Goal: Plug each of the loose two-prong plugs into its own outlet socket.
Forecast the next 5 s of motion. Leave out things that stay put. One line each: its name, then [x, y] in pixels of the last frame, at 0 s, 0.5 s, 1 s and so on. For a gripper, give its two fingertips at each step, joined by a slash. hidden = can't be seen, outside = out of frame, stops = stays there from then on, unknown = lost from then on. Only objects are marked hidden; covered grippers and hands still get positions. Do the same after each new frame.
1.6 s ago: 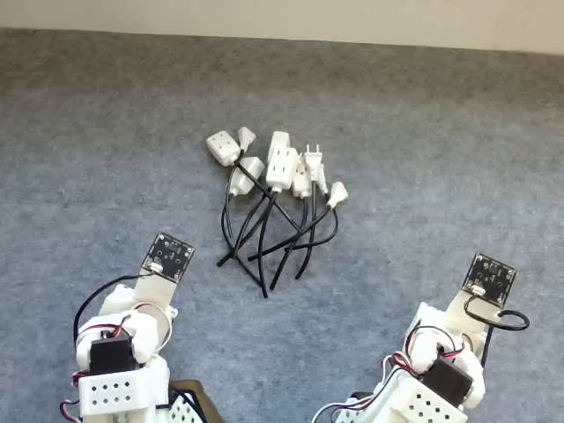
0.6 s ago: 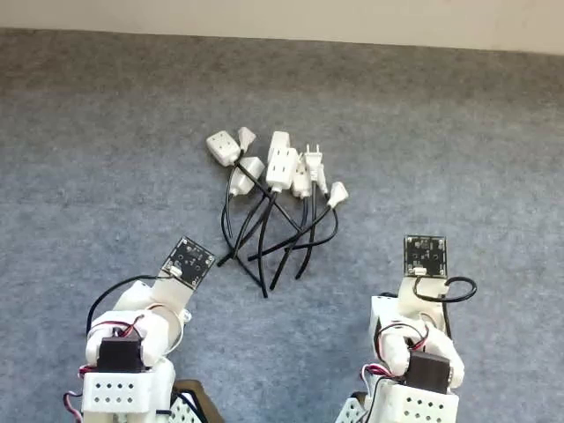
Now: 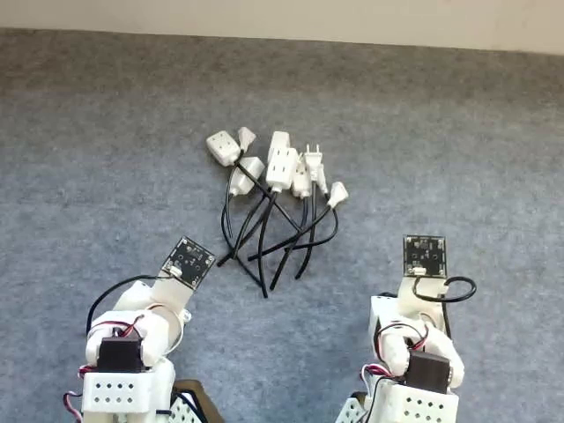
white outlet socket with black cord: [240, 167] [240, 167] [240, 167] [240, 167] [240, 167] [240, 167] [234, 173] [226, 182] [199, 188] [138, 154] [104, 170]
white two-prong plug with black cord: [234, 174] [234, 174] [234, 174] [234, 174] [234, 174] [234, 174] [233, 175] [232, 177] [210, 179] [198, 188] [195, 191]
white outlet socket with black cord: [241, 197] [241, 197] [241, 197] [241, 197] [241, 197] [241, 197] [241, 197] [240, 197] [236, 199] [231, 198] [230, 198]
white outlet socket with black cord: [275, 190] [275, 190] [275, 190] [275, 190] [275, 190] [275, 190] [272, 191] [267, 193] [255, 198] [249, 201] [248, 202]
left gripper: [162, 290]/[168, 293] [150, 272]/[157, 275] [139, 253]/[146, 257] [119, 229]/[127, 232] [146, 171]/[164, 179] [183, 149]/[210, 153] [197, 158]/[224, 155] [203, 166]/[227, 160] [184, 165]/[210, 168] [135, 128]/[162, 133] [109, 139]/[133, 154]
right gripper: [401, 296]/[408, 296] [398, 291]/[405, 290] [395, 286]/[402, 284] [395, 278]/[402, 276] [396, 283]/[403, 281] stops

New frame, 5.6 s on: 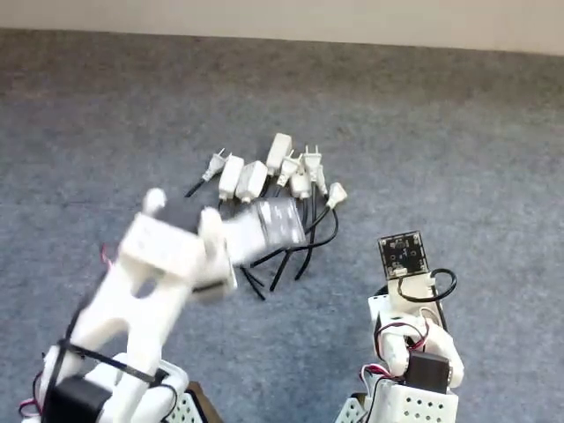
white outlet socket with black cord: [183, 280] [207, 319] [219, 312] stops
left gripper: [210, 264]/[210, 295] [229, 302]/[229, 332] [242, 292]/[242, 326] [229, 280]/[236, 311] [191, 254]/[216, 268] [153, 228]/[195, 225] [137, 225]/[182, 214] [129, 225]/[175, 211] [138, 222]/[183, 213] [140, 223]/[185, 214] [144, 224]/[189, 216]
right gripper: [396, 283]/[403, 281] [396, 283]/[403, 281] [396, 283]/[403, 281] [397, 279]/[405, 277] [401, 270]/[409, 268] [405, 261]/[413, 259] [369, 222]/[386, 226] [326, 202]/[349, 217] [326, 191]/[348, 208] [330, 189]/[350, 207] [333, 196]/[347, 208]

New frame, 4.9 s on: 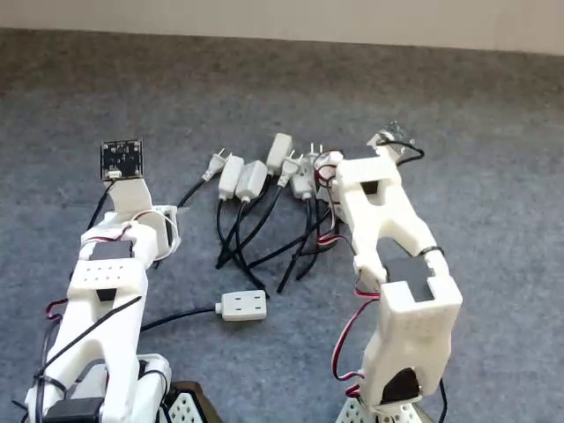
white two-prong plug with black cord: [317, 224] [314, 214] [381, 225] [372, 281] [368, 281] [368, 280] [368, 281] [365, 283] [362, 286] stops
left gripper: [144, 224]/[189, 216] [147, 225]/[192, 218] [147, 225]/[192, 218] [153, 224]/[197, 220] [159, 222]/[204, 220] stops
right gripper: [332, 197]/[347, 210] [335, 192]/[347, 203] [360, 197]/[374, 191] [353, 259]/[366, 248] [346, 261]/[362, 247] [346, 256]/[364, 241] [344, 259]/[362, 242] [341, 263]/[358, 247] [342, 263]/[355, 251] stops

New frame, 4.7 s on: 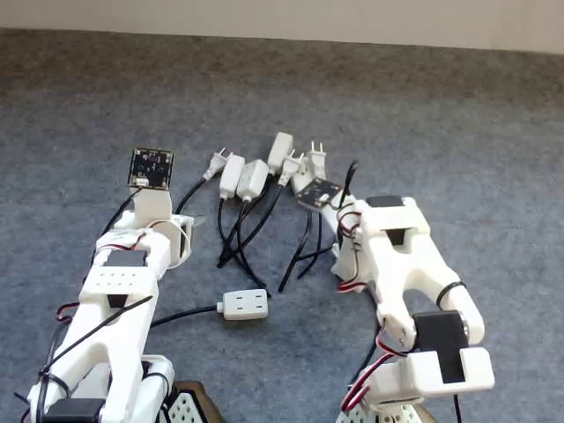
white two-prong plug with black cord: [361, 287] [361, 287] [325, 282] [290, 286] [275, 301] [270, 302] [269, 305] [271, 310] [276, 313] [282, 310] [289, 307]
left gripper: [159, 223]/[204, 222] [159, 223]/[204, 222] [154, 215]/[206, 227] [150, 207]/[211, 234] [161, 223]/[232, 243] [172, 239]/[242, 250] [173, 240]/[241, 251] [177, 241]/[244, 254] [183, 243]/[246, 257] [185, 244]/[245, 257] [186, 246]/[243, 257]
right gripper: [340, 264]/[352, 253] [340, 264]/[352, 253] [303, 253]/[315, 242] [269, 254]/[281, 242] [254, 269]/[267, 257] [247, 271]/[260, 260] [245, 275]/[257, 263] [245, 281]/[257, 270] [246, 283]/[258, 272] [251, 282]/[263, 271] [260, 283]/[272, 271]

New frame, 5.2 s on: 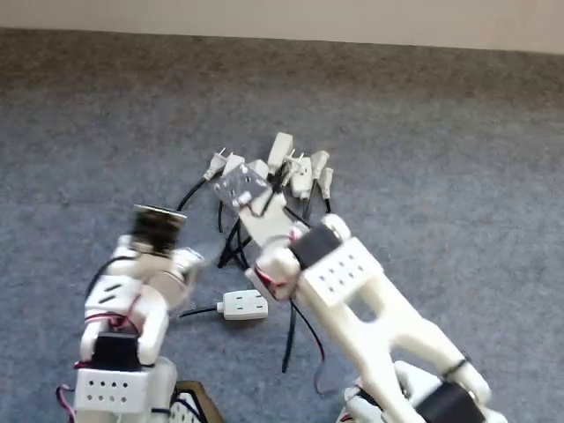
white two-prong plug with black cord: [279, 302] [252, 283] [238, 291] [246, 299] [249, 303] [252, 314] [249, 314] [240, 324] [277, 295] [295, 289] [284, 305]
left gripper: [158, 236]/[220, 242] [115, 228]/[174, 207] [100, 215]/[152, 201] [99, 219]/[152, 206] [69, 201]/[120, 183] [67, 205]/[111, 184] [73, 211]/[115, 189] [75, 211]/[115, 190] [88, 202]/[133, 190] [111, 214]/[164, 224] [140, 228]/[201, 250]
right gripper: [251, 283]/[264, 273] [255, 278]/[271, 275] [244, 284]/[260, 280] [245, 290]/[261, 286] [246, 292]/[262, 288] [248, 299]/[264, 294] [247, 297]/[263, 293] [235, 309]/[251, 303] [264, 271]/[278, 262] [277, 265]/[290, 255] [255, 275]/[267, 263]

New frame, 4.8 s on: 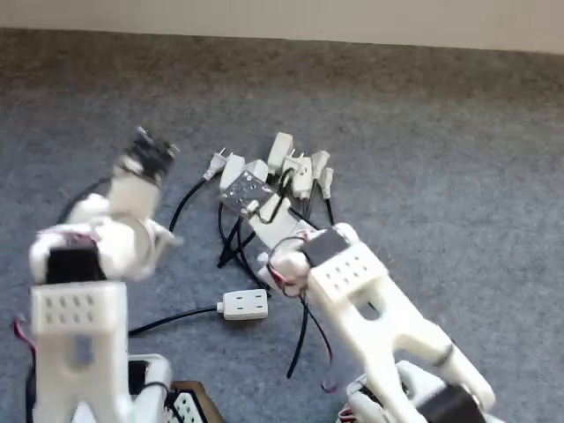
white two-prong plug with black cord: [289, 297] [276, 317] [276, 317] [277, 316] [278, 313] [268, 304] [255, 296] [235, 290] [234, 294] [233, 298] [231, 303]
left gripper: [124, 219]/[182, 241] [165, 240]/[229, 263] [175, 245]/[237, 265] [181, 248]/[241, 267] [185, 250]/[245, 271] [144, 221]/[204, 227] [58, 154]/[115, 141] [0, 180]/[15, 154] stops
right gripper: [264, 268]/[277, 256] [241, 285]/[252, 272] [242, 285]/[253, 272] [243, 286]/[255, 274] [248, 285]/[260, 273] [248, 281]/[261, 270] [244, 278]/[258, 270] [245, 278]/[261, 275] [244, 282]/[260, 280] [243, 287]/[259, 284] [241, 292]/[257, 290]

